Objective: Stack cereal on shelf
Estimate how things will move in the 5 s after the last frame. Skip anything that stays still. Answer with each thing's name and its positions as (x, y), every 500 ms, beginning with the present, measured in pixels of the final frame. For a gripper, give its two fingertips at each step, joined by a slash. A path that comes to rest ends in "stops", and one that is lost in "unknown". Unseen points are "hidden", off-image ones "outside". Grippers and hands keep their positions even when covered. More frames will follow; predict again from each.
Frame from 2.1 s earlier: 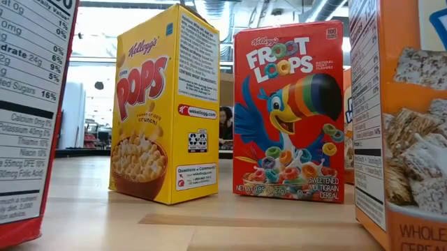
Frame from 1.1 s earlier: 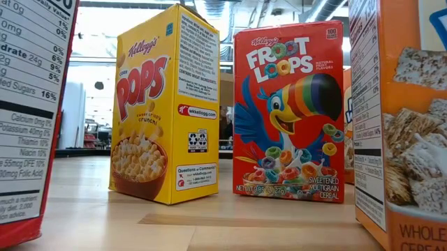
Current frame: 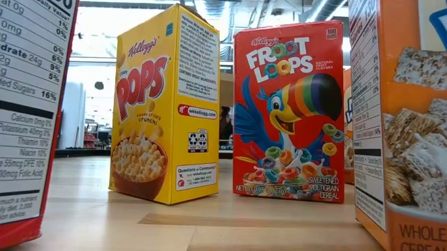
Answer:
robot's left gripper: (75, 49)/(48, 18) (75, 49)/(48, 18) (75, 49)/(48, 18) (75, 49)/(48, 18) (77, 50)/(51, 21) (82, 59)/(68, 26) (92, 70)/(92, 41) (93, 73)/(94, 46) (95, 76)/(97, 50) stops
robot's right gripper: (380, 43)/(376, 47) (380, 43)/(376, 47) (380, 43)/(376, 47) (380, 43)/(376, 47) (380, 43)/(376, 47) (373, 47)/(370, 51) (372, 46)/(368, 50) (372, 45)/(369, 49) (366, 47)/(364, 52) (371, 2)/(368, 10) outside/(367, 1)

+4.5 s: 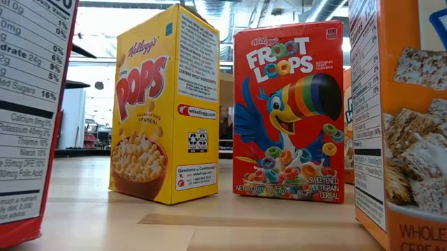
orange cereal box: hidden hidden hidden hidden hidden hidden hidden (342, 25) (294, 29) (245, 33) (206, 38)
robot's right gripper: (371, 2)/(368, 10) outside/(367, 1) (393, 42)/(382, 58) (372, 73)/(371, 83) (361, 94)/(362, 98) (368, 102)/(368, 103) (367, 75)/(366, 78) outside/(346, 8) outside (223, 6)/(220, 7) (209, 25)/(204, 23)

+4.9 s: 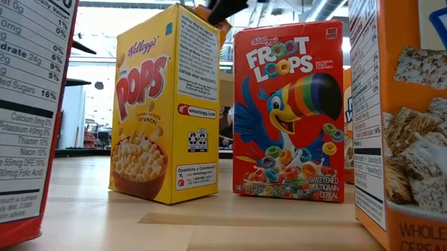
orange cereal box: (207, 36) (201, 49) hidden hidden hidden hidden hidden hidden hidden hidden hidden
robot's right gripper: (209, 26)/(205, 24) (210, 31)/(204, 28) (207, 31)/(201, 28) outside (228, 6)/(227, 7) (223, 38)/(223, 38) (210, 65)/(210, 65) (208, 60)/(208, 60) (195, 61)/(195, 61) (186, 65)/(186, 65) (188, 66)/(188, 66)

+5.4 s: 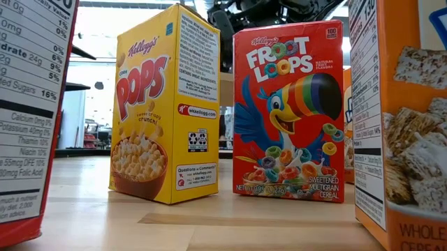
yellow Corn Pops box: hidden hidden hidden hidden hidden hidden hidden (257, 13) (249, 36) (242, 58) (239, 63)
robot's right gripper: (184, 63)/(184, 64) (242, 26)/(238, 34) (293, 38)/(272, 55) (278, 64)/(262, 74) (280, 106)/(263, 109) (277, 99)/(263, 103) (286, 68)/(275, 74) outside/(267, 1) (259, 41)/(255, 42) (250, 52)/(243, 53) (253, 55)/(243, 55)

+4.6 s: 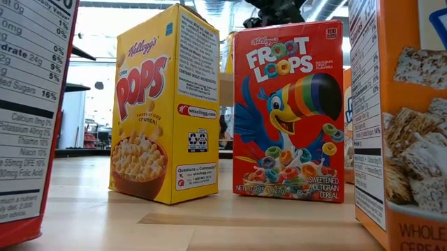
robot's right gripper: (251, 53)/(244, 54) (252, 52)/(242, 53) (264, 17)/(257, 22) (265, 39)/(265, 40) (253, 62)/(252, 63) (254, 67)/(254, 68) (254, 35)/(254, 35) (351, 26)/(349, 27) outside outside outside

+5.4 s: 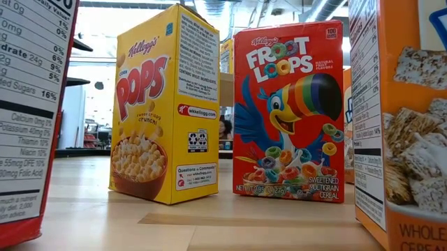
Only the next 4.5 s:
robot's right gripper: outside outside outside outside outside outside outside (302, 26)/(296, 27) (284, 52)/(278, 52) (284, 57)/(278, 57)

